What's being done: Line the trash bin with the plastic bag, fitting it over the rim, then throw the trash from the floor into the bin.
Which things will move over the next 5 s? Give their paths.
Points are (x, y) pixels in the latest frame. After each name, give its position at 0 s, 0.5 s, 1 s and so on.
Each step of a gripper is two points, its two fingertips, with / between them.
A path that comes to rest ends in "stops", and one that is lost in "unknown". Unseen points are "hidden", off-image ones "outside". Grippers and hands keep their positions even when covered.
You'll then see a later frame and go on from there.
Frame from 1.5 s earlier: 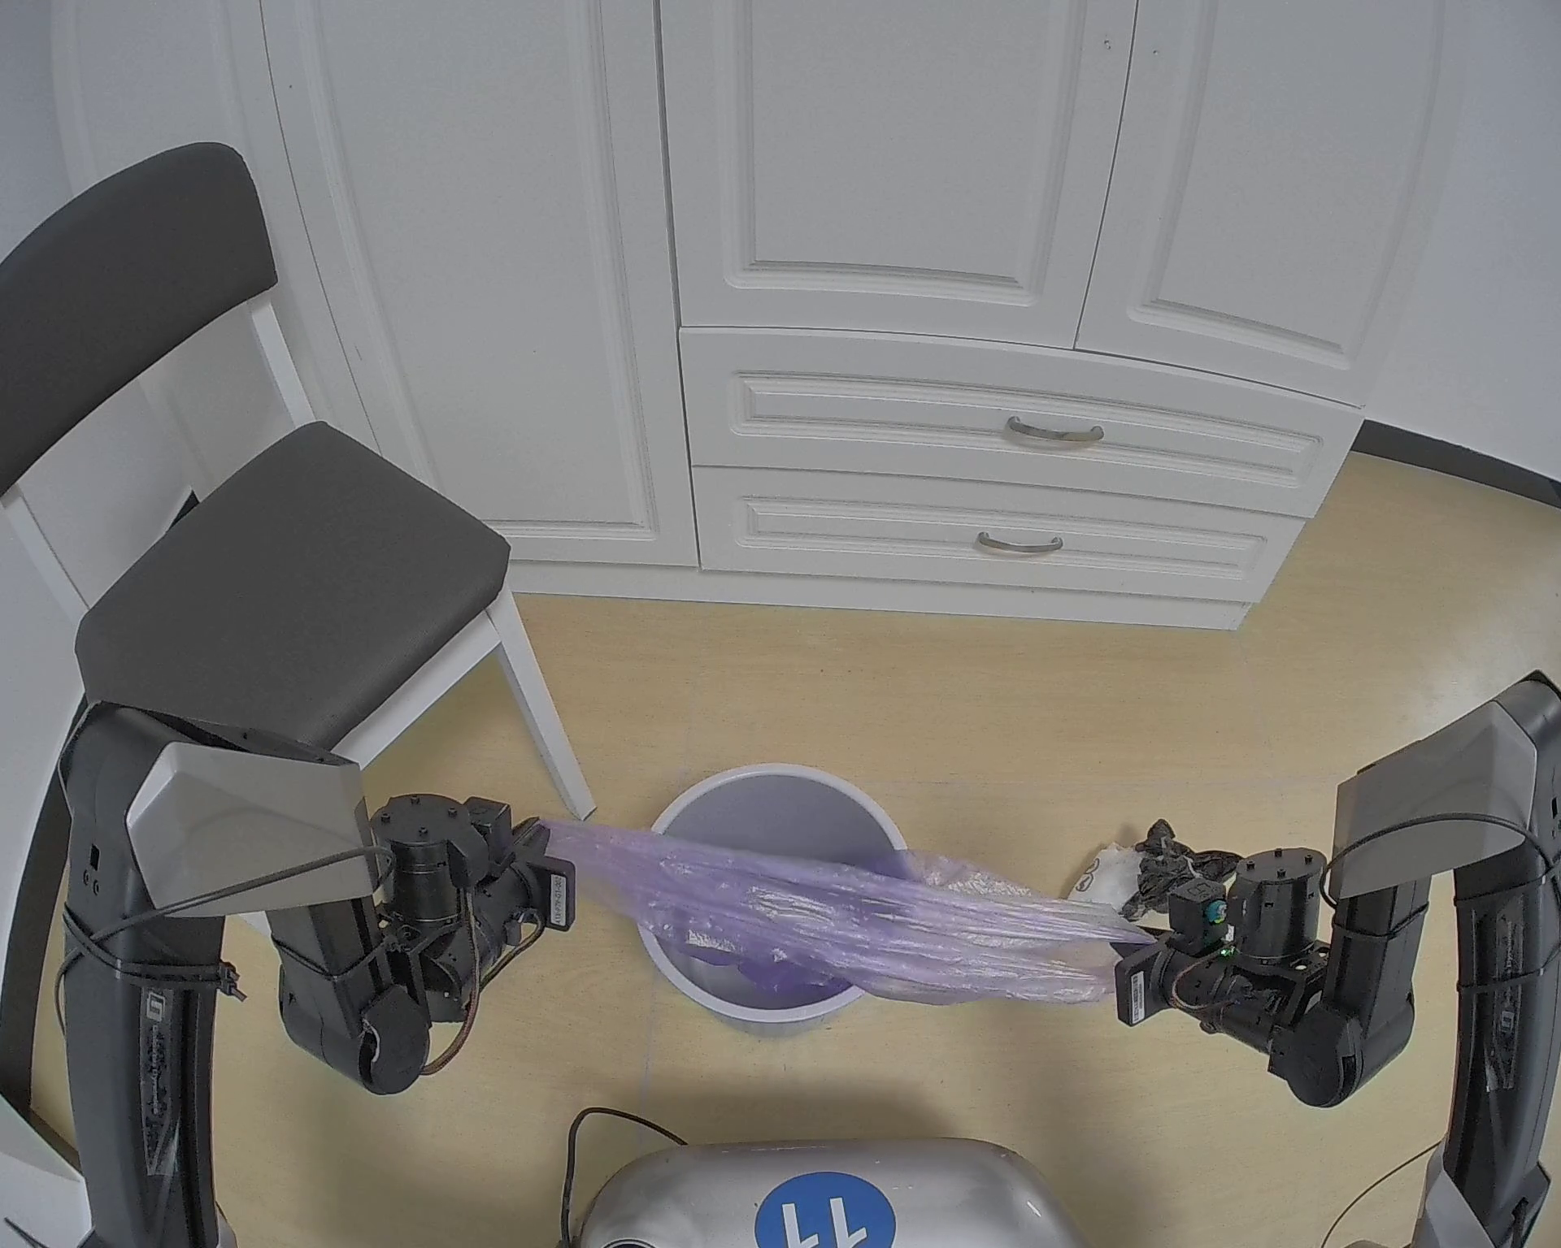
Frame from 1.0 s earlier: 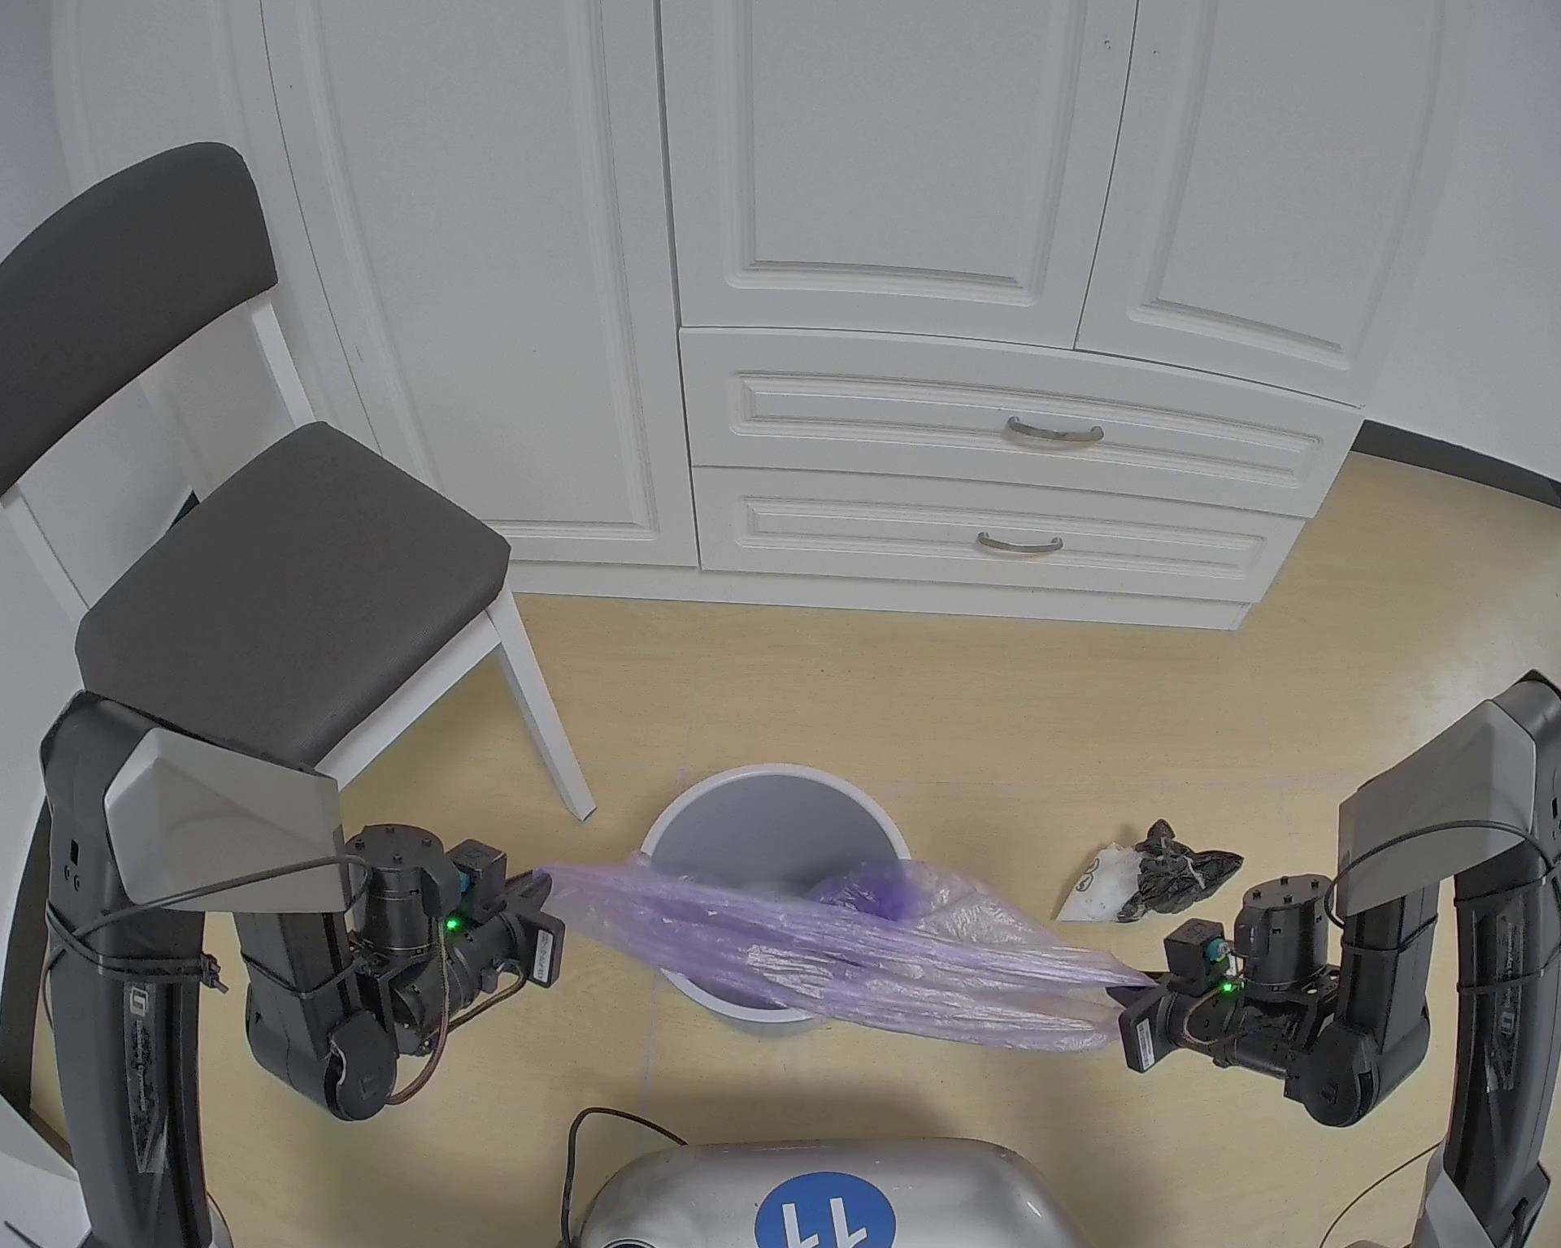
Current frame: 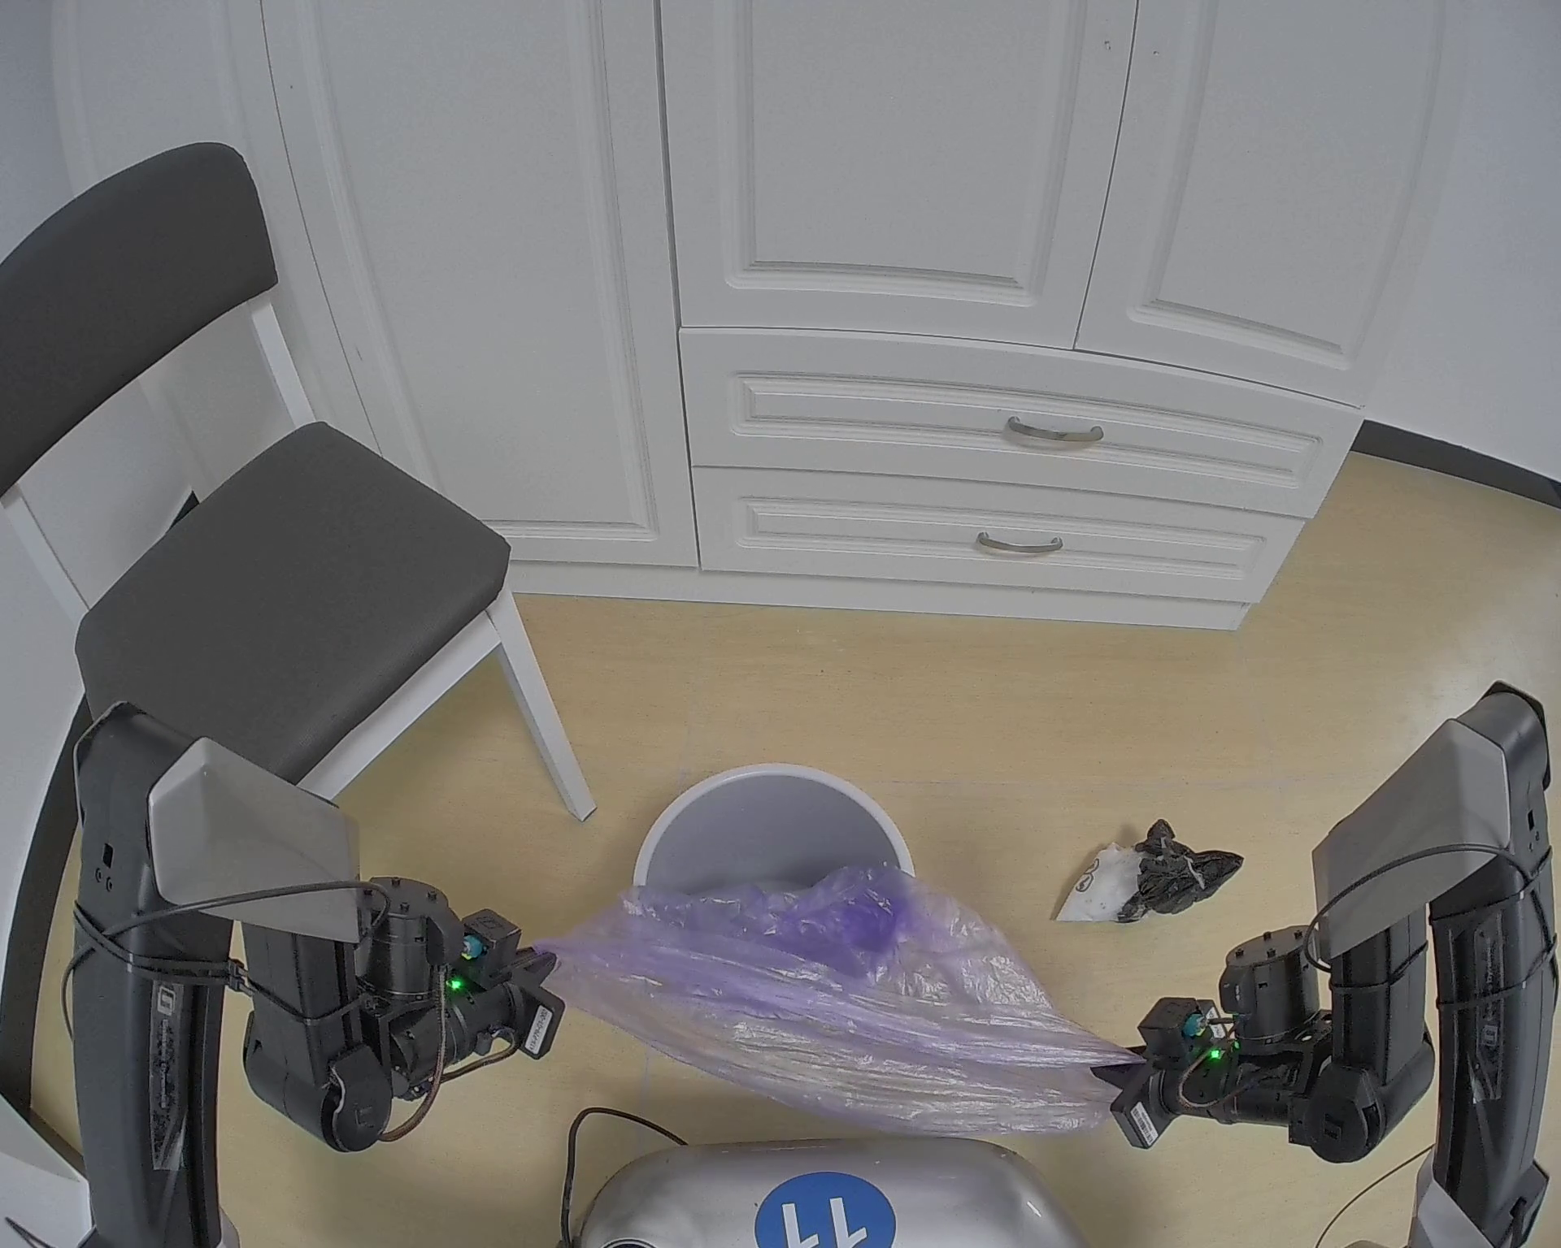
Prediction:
purple plastic bag: (837, 999) (830, 985) (824, 971) (822, 965) (821, 960) (820, 961) (822, 974) (824, 987) (865, 965) (865, 949) (851, 944)
robot's right gripper: (1099, 1070)/(1103, 1066) (1095, 1029)/(1099, 1025) (1065, 953)/(1069, 949) (1076, 979)/(1080, 974) (1080, 974)/(1084, 970) (1081, 985)/(1085, 981) (1058, 1030)/(1061, 1025) (1026, 1057)/(1090, 960) (1098, 951)/(1143, 854) (1114, 945)/(1156, 847) (1137, 929)/(1173, 827)

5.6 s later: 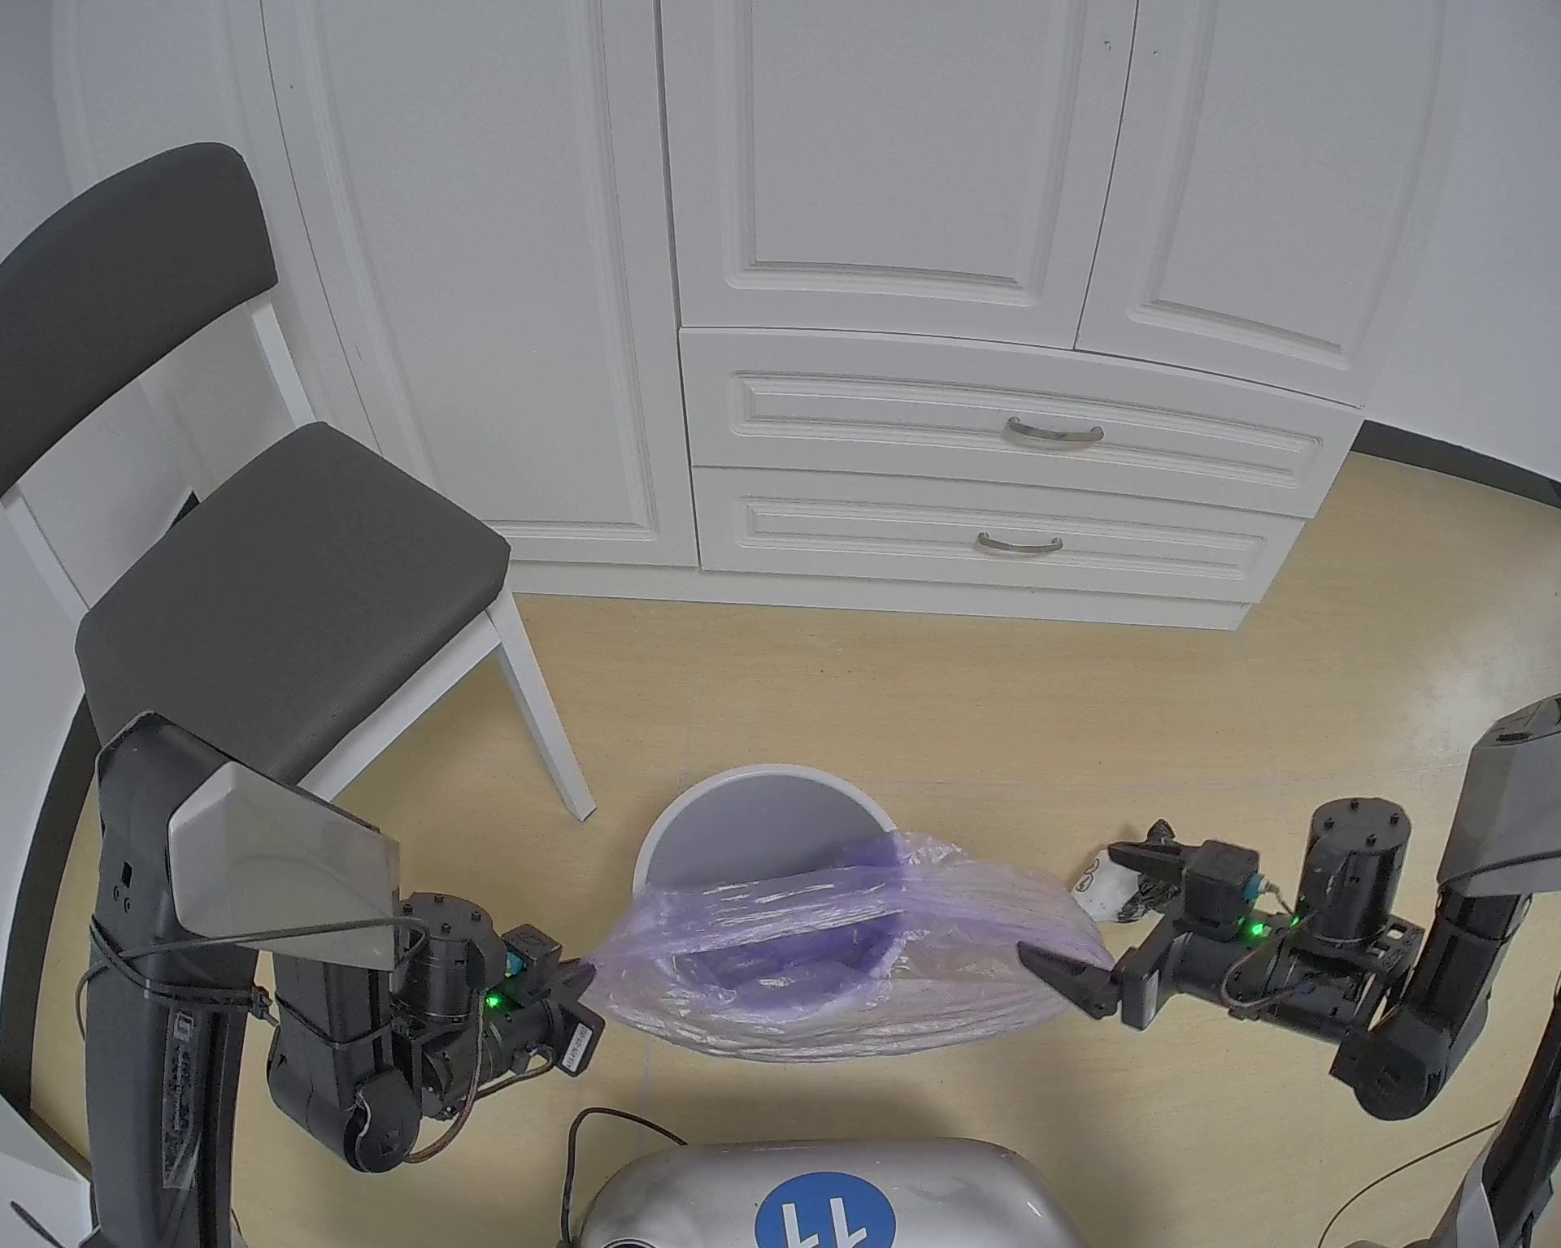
purple plastic bag: (849, 953) (834, 951) (819, 947) (813, 944) (805, 937) (799, 928) (794, 918) (787, 885) stops
robot's left gripper: (581, 966)/(586, 969) (582, 974)/(588, 978) (545, 956)/(581, 978) (515, 924)/(614, 982) (514, 920)/(613, 978) (514, 926)/(612, 986) (526, 941)/(622, 1004) (544, 947)/(642, 1021) (552, 942)/(653, 1023) (554, 940)/(655, 1022) (560, 933)/(661, 1010)
robot's right gripper: (1028, 947)/(1113, 854) (950, 1033)/(1038, 932) (884, 1006)/(980, 909) (847, 1021)/(918, 905) (847, 962)/(918, 858) (860, 889)/(872, 872) (814, 793)/(818, 788) (749, 703)/(754, 699) (718, 735)/(723, 731) (658, 710)/(678, 698) (642, 772)/(746, 702)

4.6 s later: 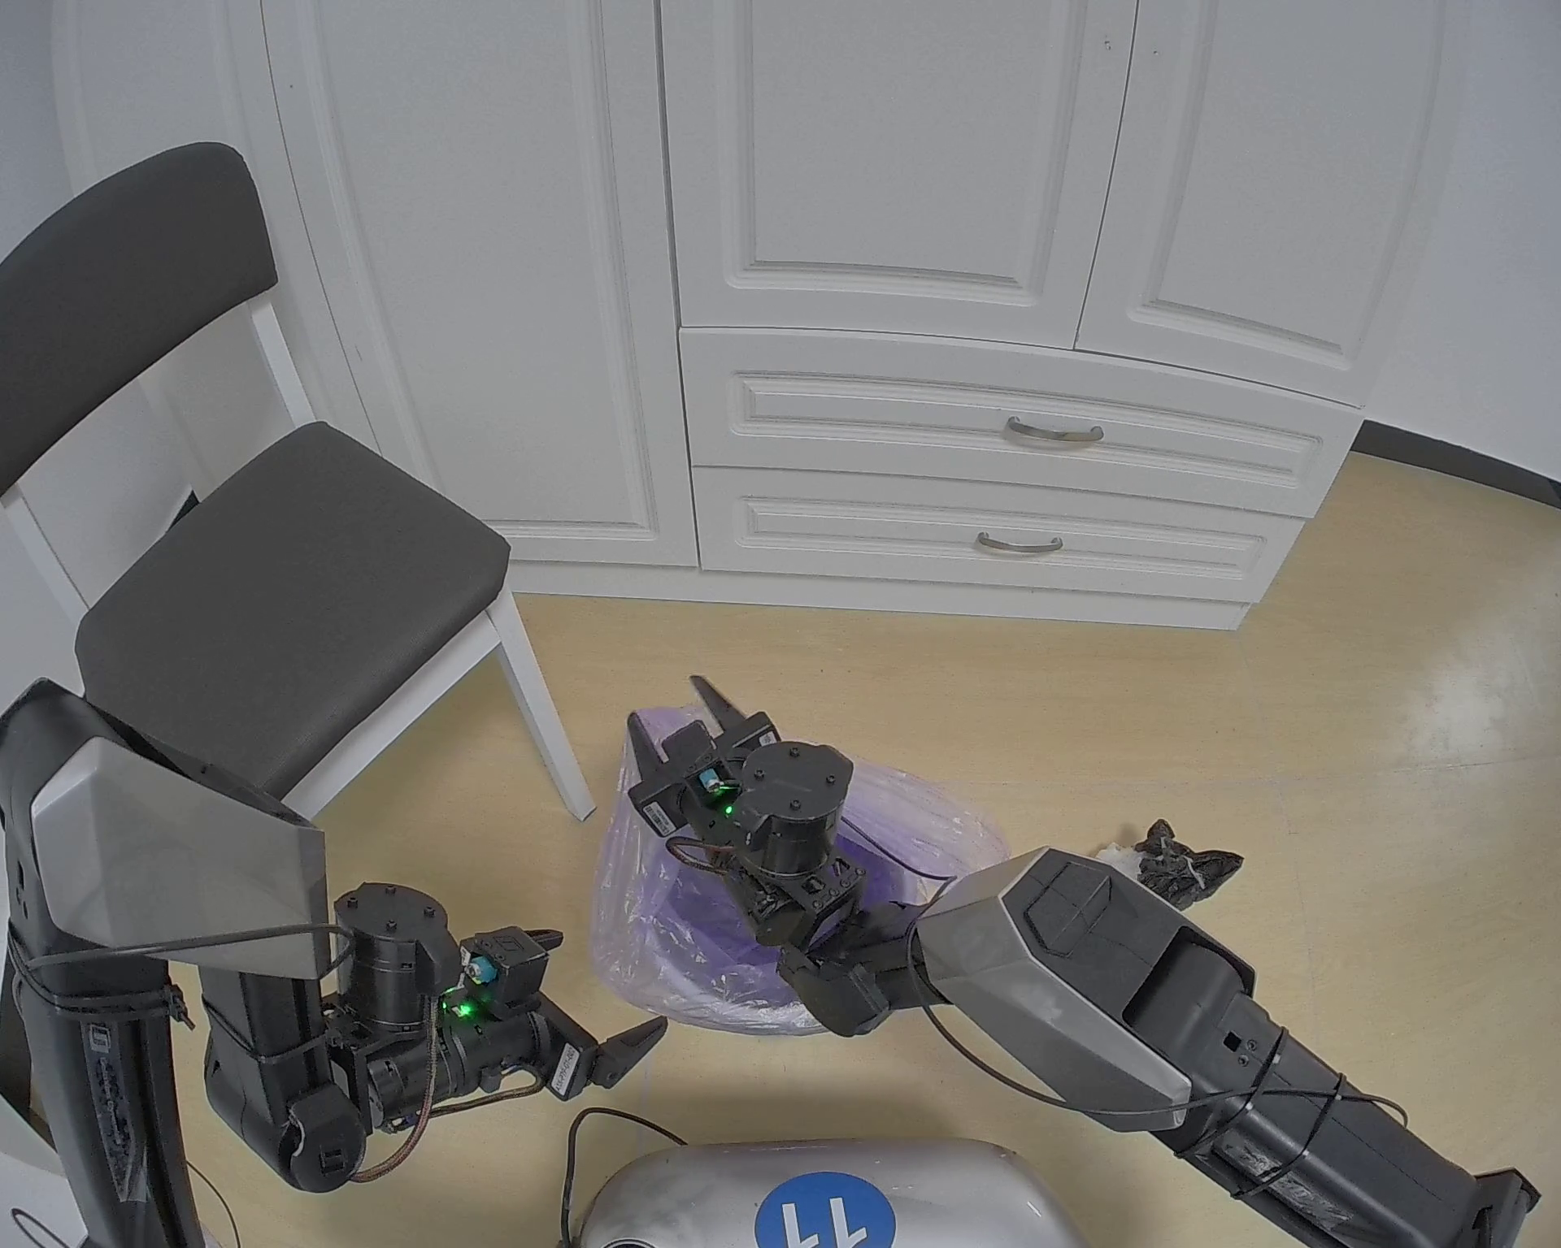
robot's left gripper: (557, 940)/(657, 1021) (561, 930)/(662, 1005) (545, 867)/(659, 912) (556, 893)/(671, 924) (552, 829)/(666, 851) (543, 827)/(652, 844) (506, 801)/(614, 813) (504, 781)/(610, 788) (513, 769)/(617, 770) (522, 792)/(623, 793) (511, 815)/(609, 818)
robot's right gripper: (638, 716)/(696, 681) (661, 792)/(767, 722) (799, 843)/(925, 787) (868, 862)/(992, 808) (873, 918)/(988, 861) (898, 887)/(1008, 838) (925, 861)/(1033, 818) (936, 803)/(1043, 775) (933, 750)/(1037, 742) (930, 759)/(1028, 758) (925, 778)/(1022, 780)

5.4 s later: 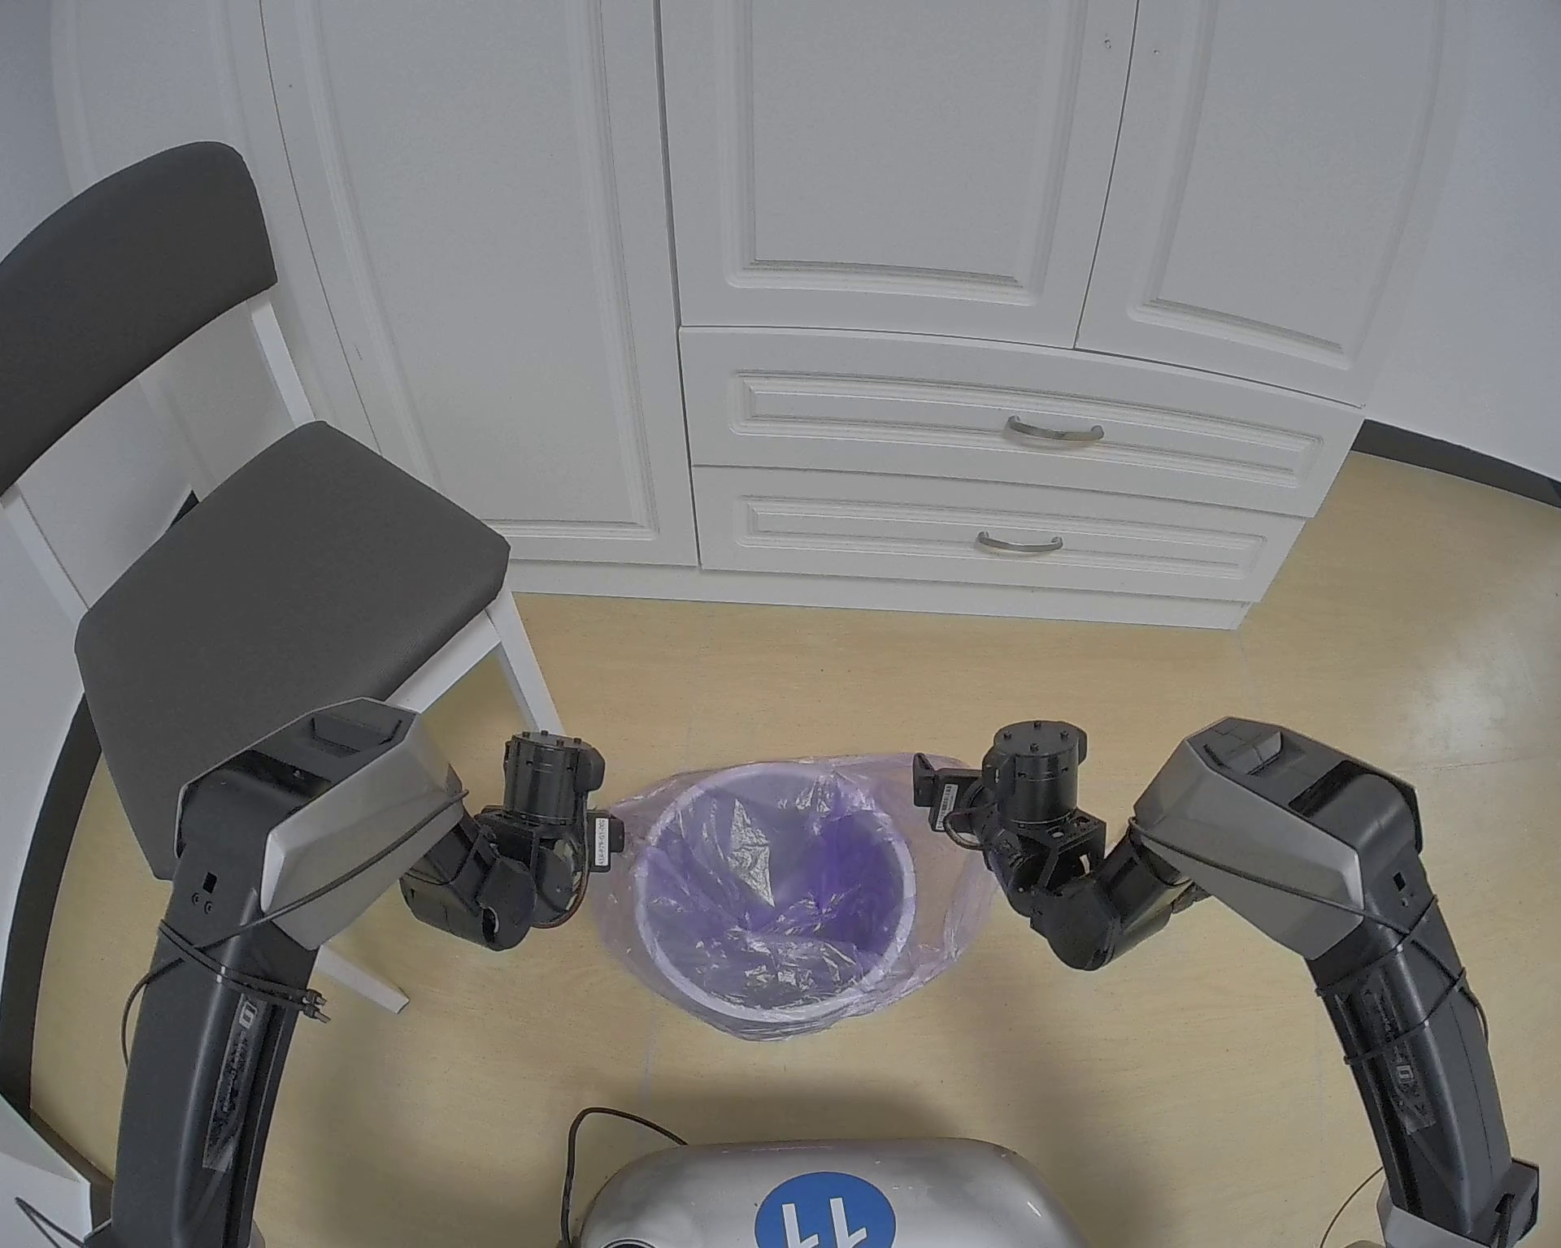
robot's left gripper: (502, 813)/(601, 816) (495, 814)/(596, 828) (485, 839)/(584, 865) (508, 864)/(602, 891) (519, 882)/(611, 907) (518, 836)/(610, 850) (545, 816)/(629, 837) (526, 836)/(608, 856) (520, 808)/(596, 834) (558, 814)/(632, 839) (557, 805)/(632, 832)
robot's right gripper: (925, 758)/(1024, 763) (949, 794)/(1050, 786) (984, 828)/(1079, 816) (934, 841)/(1026, 840) (915, 875)/(1007, 873) (919, 898)/(1011, 899) stops

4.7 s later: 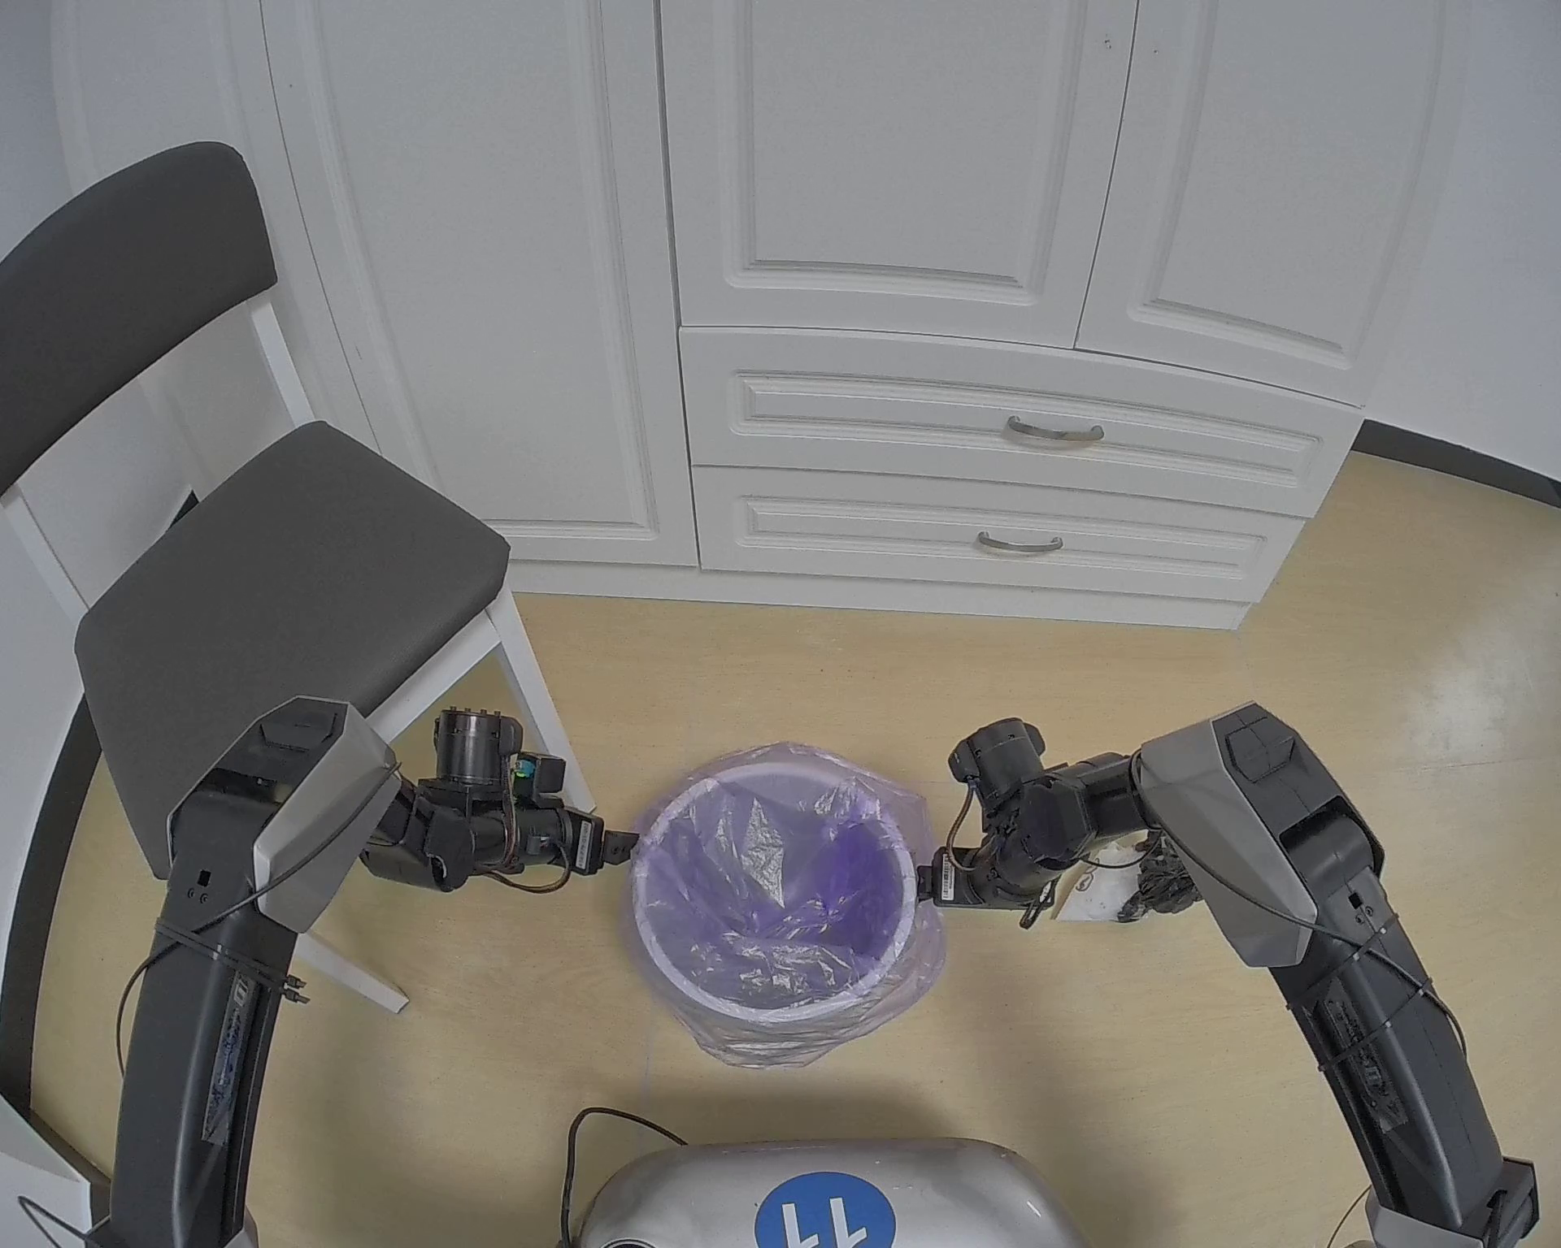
robot's left gripper: (571, 811)/(644, 836) (546, 823)/(622, 851) (555, 806)/(633, 825) (527, 812)/(605, 846) (499, 747)/(580, 789) (545, 739)/(630, 793) (558, 628)/(659, 703) (479, 542)/(586, 613) (479, 543)/(585, 614) (484, 551)/(590, 623) (489, 562)/(593, 633)
robot's right gripper: (919, 899)/(1012, 903) (919, 898)/(1011, 903) (922, 885)/(1015, 890) (938, 847)/(1034, 839) (858, 837)/(964, 801) (802, 880)/(906, 814) (766, 916)/(859, 837) (717, 960)/(806, 889) (690, 961)/(782, 905) (702, 947)/(790, 900) (750, 915)/(755, 912)

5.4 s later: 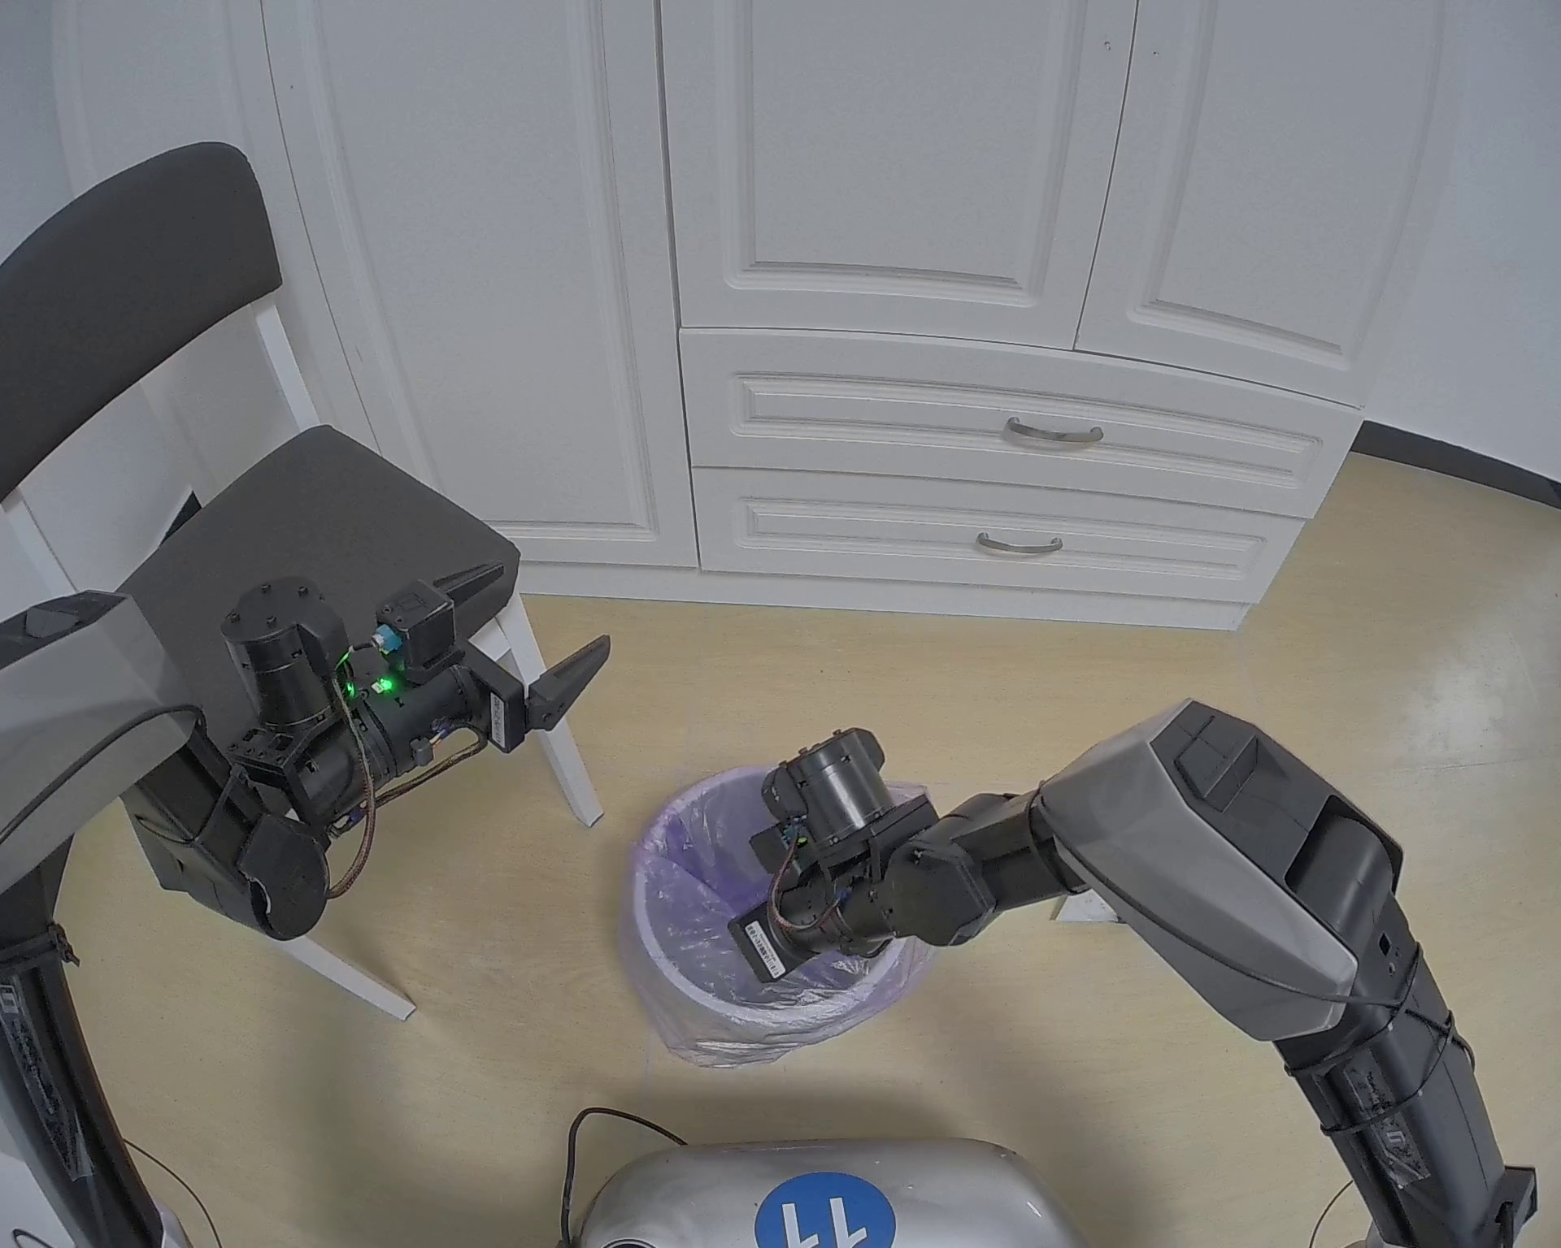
robot's right gripper: (749, 931)/(754, 928) (703, 985)/(708, 982) (692, 1020)/(697, 1016) (696, 1031)/(712, 1015) (673, 1090)/(755, 1009) (664, 1011)/(755, 932) (765, 970)/(856, 910) (794, 969)/(889, 910) (759, 942)/(856, 891) (722, 906)/(816, 864) (681, 859)/(777, 827)

